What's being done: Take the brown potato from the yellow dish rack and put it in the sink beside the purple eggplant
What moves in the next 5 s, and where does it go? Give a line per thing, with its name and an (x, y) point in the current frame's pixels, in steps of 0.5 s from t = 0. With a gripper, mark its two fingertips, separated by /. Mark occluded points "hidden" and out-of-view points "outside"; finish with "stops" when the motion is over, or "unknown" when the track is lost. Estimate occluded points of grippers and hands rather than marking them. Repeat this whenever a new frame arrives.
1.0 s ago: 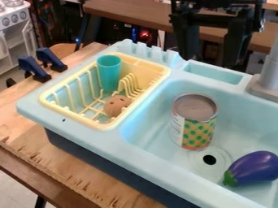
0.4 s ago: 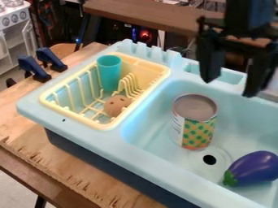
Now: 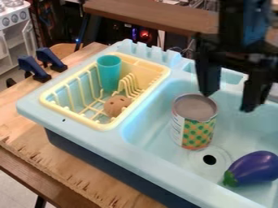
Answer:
brown potato: (118, 106) (118, 106) (118, 106) (118, 106) (118, 106) (118, 106) (118, 106) (118, 106) (115, 109) (112, 111) (114, 100)
black robot gripper: (207, 96)/(246, 112) (170, 83)/(206, 96) (132, 70)/(164, 80) (92, 67)/(122, 78) (79, 75)/(106, 85) (80, 83)/(105, 92) (91, 90)/(115, 98) (102, 97)/(125, 104) (100, 106)/(122, 111) (96, 115)/(115, 117) (97, 102)/(114, 105)

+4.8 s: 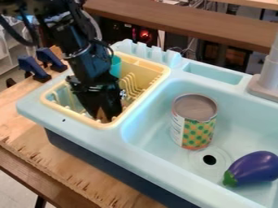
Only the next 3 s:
brown potato: (111, 112) (127, 86) (179, 75) (234, 122) (257, 170) (230, 165) (213, 162)
black robot gripper: (94, 118)/(112, 120) (109, 83)/(127, 88) (160, 72)/(178, 77) (215, 114)/(236, 123) (238, 158)/(264, 172) (212, 151)/(237, 168) (196, 147)/(220, 166)

